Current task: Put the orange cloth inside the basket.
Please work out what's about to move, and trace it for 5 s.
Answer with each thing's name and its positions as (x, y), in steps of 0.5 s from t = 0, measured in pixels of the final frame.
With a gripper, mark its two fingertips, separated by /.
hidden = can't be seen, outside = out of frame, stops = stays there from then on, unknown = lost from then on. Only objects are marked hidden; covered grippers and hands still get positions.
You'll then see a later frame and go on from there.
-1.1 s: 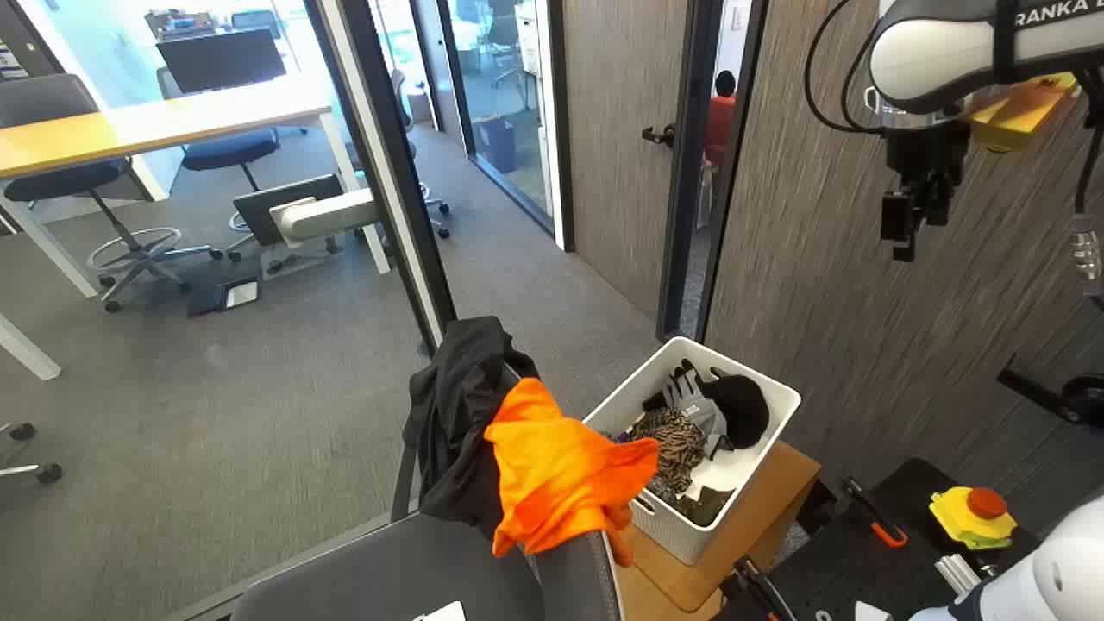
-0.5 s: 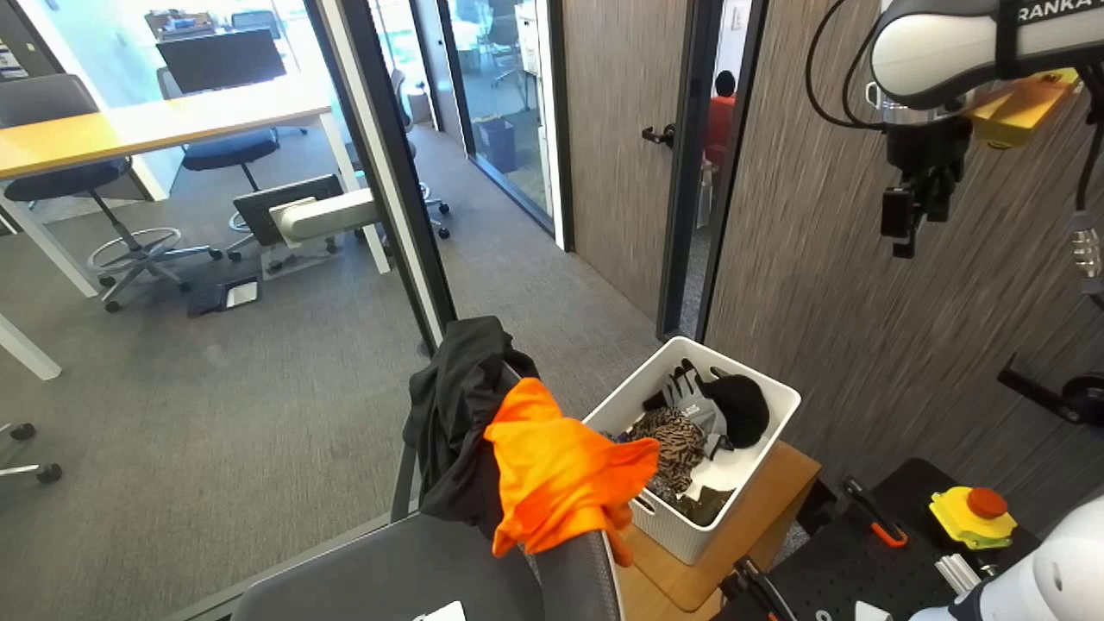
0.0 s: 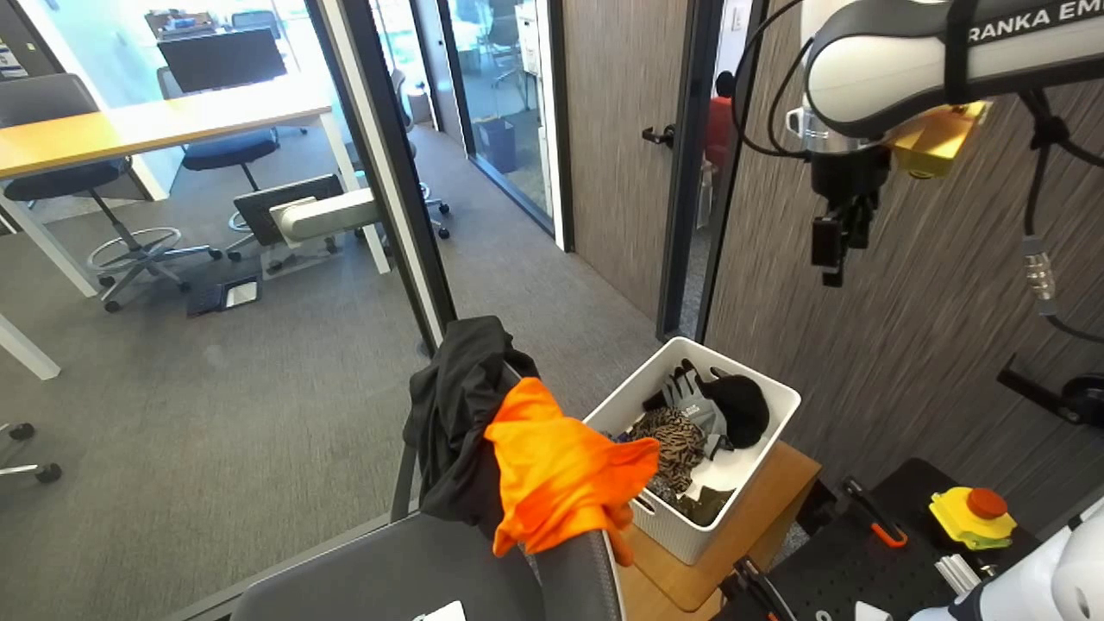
orange cloth: (564, 471) (564, 471) (564, 471) (564, 471) (565, 472) (568, 482) (569, 489) (563, 466) (549, 445) (537, 419) (552, 321)
grey office chair: (466, 543) (466, 543) (466, 543) (466, 543) (466, 543) (466, 543) (467, 544) (462, 539) (464, 533) (466, 525) (469, 517)
black garment: (467, 423) (467, 423) (467, 423) (467, 423) (467, 423) (469, 425) (471, 427) (458, 424) (445, 422) (432, 419) (426, 414)
gripper: (860, 245)/(837, 281) (763, 285)/(747, 321) (692, 306)/(683, 353) (625, 337)/(621, 391) (571, 378)/(569, 444) (555, 392)/(562, 468) (551, 395)/(560, 472) (547, 393)/(556, 451) (546, 389)/(548, 406) (549, 375)/(550, 382) (575, 271)/(574, 276)

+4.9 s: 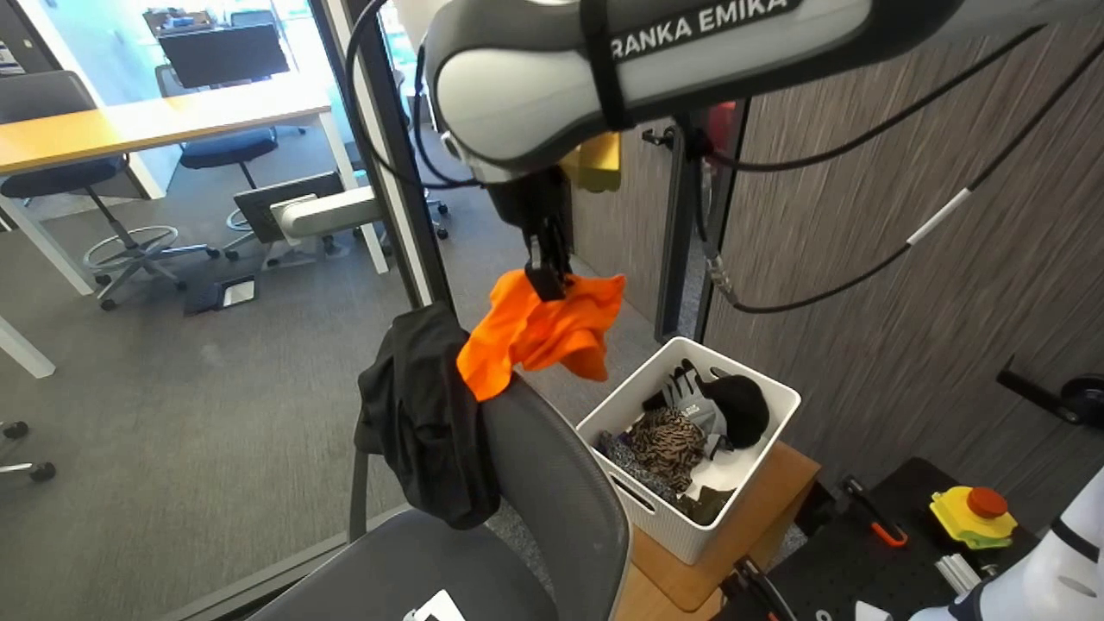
orange cloth: (542, 328) (616, 276) (651, 318) (679, 363) (692, 396) (695, 413) (696, 430) (694, 448) (692, 461) stops
gripper: (568, 285)/(567, 291) (631, 232)/(630, 237) (661, 284)/(659, 288) (692, 334)/(691, 337) (702, 370)/(701, 373) (710, 398)/(709, 401) (711, 401)/(710, 406) (711, 382)/(707, 405) (741, 330)/(730, 358) (799, 311)/(777, 342) (842, 343)/(815, 379)

